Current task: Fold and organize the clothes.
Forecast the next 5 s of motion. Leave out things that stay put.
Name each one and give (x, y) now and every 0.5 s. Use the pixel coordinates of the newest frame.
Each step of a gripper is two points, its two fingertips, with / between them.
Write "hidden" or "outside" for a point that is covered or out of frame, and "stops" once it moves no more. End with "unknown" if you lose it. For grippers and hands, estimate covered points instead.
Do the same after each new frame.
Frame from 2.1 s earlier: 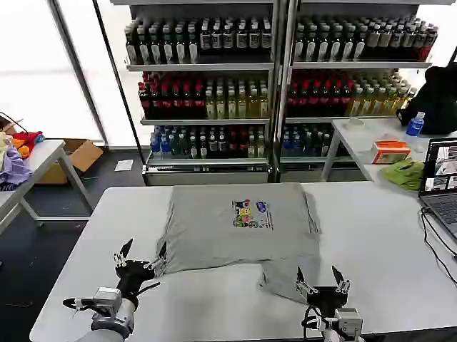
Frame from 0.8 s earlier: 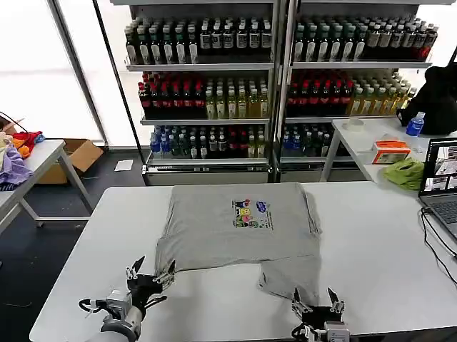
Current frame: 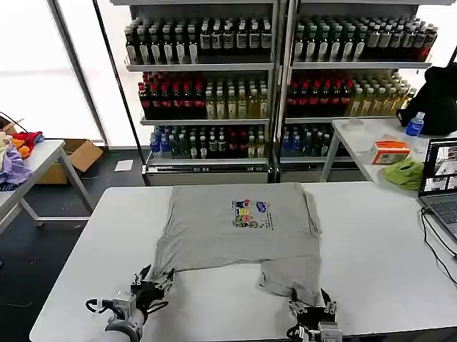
gray printed polo shirt: (243, 229) (243, 229) (243, 228) (242, 219) (242, 213) (241, 210) stops
robot's left gripper: (164, 268)/(164, 268) (170, 276)/(170, 276) (168, 266)/(168, 266) (169, 244)/(169, 244) (175, 224)/(175, 224) (182, 214)/(182, 214) (167, 215)/(188, 216) (169, 210)/(190, 211) (165, 211)/(186, 212) (162, 221)/(184, 223) (159, 226)/(181, 227)
robot's right gripper: (305, 293)/(305, 293) (306, 292)/(306, 292) (312, 263)/(312, 263) (319, 230)/(319, 230) (313, 204)/(313, 204) (304, 194)/(304, 194) (288, 197)/(311, 194) (283, 191)/(305, 191) (295, 194)/(319, 195) (313, 217)/(338, 218) (312, 223)/(336, 224)

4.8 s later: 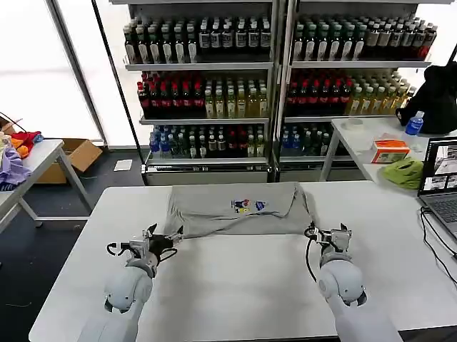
gray printed polo shirt: (240, 209) (240, 209) (240, 209) (241, 214) (243, 218) (243, 231) (245, 254) (246, 264) stops
robot's left gripper: (161, 225)/(183, 226) (159, 226)/(180, 227) (169, 232)/(169, 232) (170, 237)/(170, 237) (167, 241)/(167, 241) (152, 262)/(152, 262) (133, 296)/(162, 299) (127, 280)/(157, 282) (143, 235)/(171, 239) (167, 217)/(190, 223) (167, 209)/(188, 214)
robot's right gripper: (314, 222)/(337, 223) (309, 218)/(332, 220) (315, 227)/(315, 227) (314, 238)/(314, 238) (321, 243)/(321, 243) (335, 264)/(335, 264) (332, 287)/(362, 292) (345, 265)/(377, 271) (315, 208)/(343, 206) (289, 194)/(311, 188) (285, 189)/(306, 184)

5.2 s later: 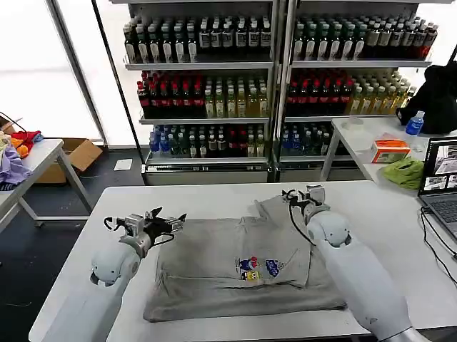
gray printed polo shirt: (246, 264) (246, 264) (246, 264) (246, 264) (246, 264) (246, 263) (246, 261) (246, 271) (247, 281) stops
robot's left gripper: (166, 210)/(186, 214) (163, 214)/(183, 219) (160, 218)/(180, 222) (174, 224)/(174, 224) (178, 227)/(178, 227) (179, 217)/(179, 217) (172, 216)/(172, 216) (165, 233)/(165, 233) (168, 258)/(168, 258) (157, 261)/(181, 267) (154, 257)/(179, 262)
robot's right gripper: (284, 191)/(304, 188) (280, 194)/(300, 191) (277, 200)/(296, 197) (286, 206)/(286, 206) (289, 212)/(289, 212) (291, 197)/(291, 197) (304, 196)/(304, 196) (309, 224)/(309, 224) (318, 254)/(318, 254) (312, 265)/(321, 265) (314, 258)/(341, 258)

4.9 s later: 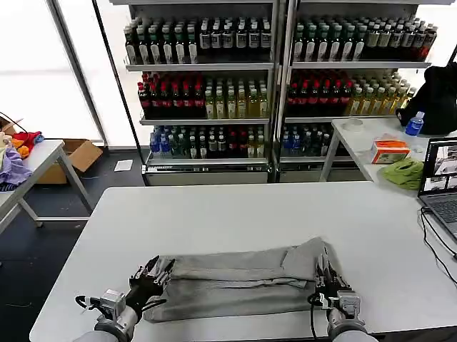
gray printed polo shirt: (247, 281) (247, 281) (247, 281) (248, 281) (205, 278) (151, 273) (151, 273) (151, 272) (163, 272) (168, 272) (170, 272)
robot's left gripper: (156, 258)/(180, 263) (153, 262)/(178, 264) (162, 270)/(174, 270) (172, 277)/(172, 277) (159, 270)/(159, 270) (76, 251)/(76, 251) (48, 236)/(48, 236) (117, 242)/(117, 242) (168, 249)/(168, 249) (196, 250)/(196, 250) (197, 253)/(220, 257)
robot's right gripper: (312, 264)/(338, 263) (314, 243)/(342, 242) (313, 234)/(342, 234) (314, 226)/(344, 226) (316, 219)/(345, 219) (314, 214)/(344, 214) (318, 214)/(348, 214) (321, 220)/(352, 220) (321, 227)/(352, 228) (320, 233)/(351, 234) (318, 235)/(349, 236)

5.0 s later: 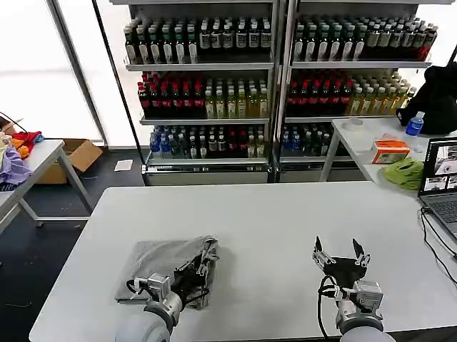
gray printed polo shirt: (170, 272) (170, 272) (170, 272) (170, 272) (170, 272) (164, 271) (130, 266) (97, 260) (82, 254) (124, 253) (171, 257)
robot's left gripper: (197, 253)/(220, 257) (209, 251)/(231, 251) (153, 238)/(176, 235) (131, 250)/(155, 248) (129, 260)/(152, 257) (146, 264)/(146, 264) (141, 263)/(141, 263) (83, 247)/(83, 247) (49, 227)/(49, 227) (146, 229)/(146, 229) (192, 234)/(216, 239)
robot's right gripper: (318, 235)/(349, 236) (313, 235)/(343, 235) (306, 231)/(335, 230) (308, 230)/(338, 229) (307, 230)/(337, 229) (308, 229)/(337, 228) (306, 226)/(335, 224) (303, 223)/(332, 221) (306, 222)/(336, 221) (310, 227)/(340, 227) (304, 232)/(333, 231)

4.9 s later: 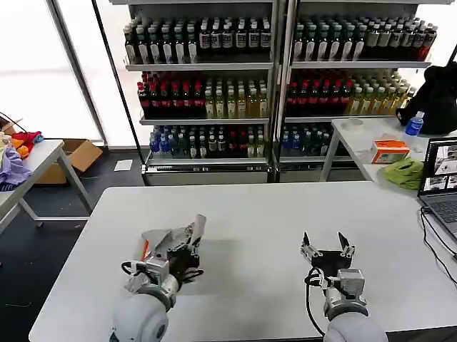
gray printed polo shirt: (167, 256) (187, 260) (187, 260) (187, 260) (188, 260) (189, 260) (222, 255) (246, 252) (252, 252) stops
robot's left gripper: (186, 234)/(210, 239) (208, 229)/(231, 233) (165, 220)/(189, 221) (122, 222)/(148, 220) (109, 226)/(136, 223) (107, 230)/(134, 226) (104, 230)/(131, 225) (110, 229)/(137, 225) (113, 231)/(140, 227) (115, 234)/(142, 230) (116, 236)/(143, 232)
robot's right gripper: (306, 231)/(335, 230) (292, 236)/(319, 234) (258, 235)/(282, 235) (227, 245)/(250, 245) (222, 250)/(223, 250) (226, 251)/(226, 251) (247, 244)/(247, 244) (273, 244)/(296, 243) (281, 239)/(305, 235) (271, 249)/(295, 246) (266, 257)/(290, 256)

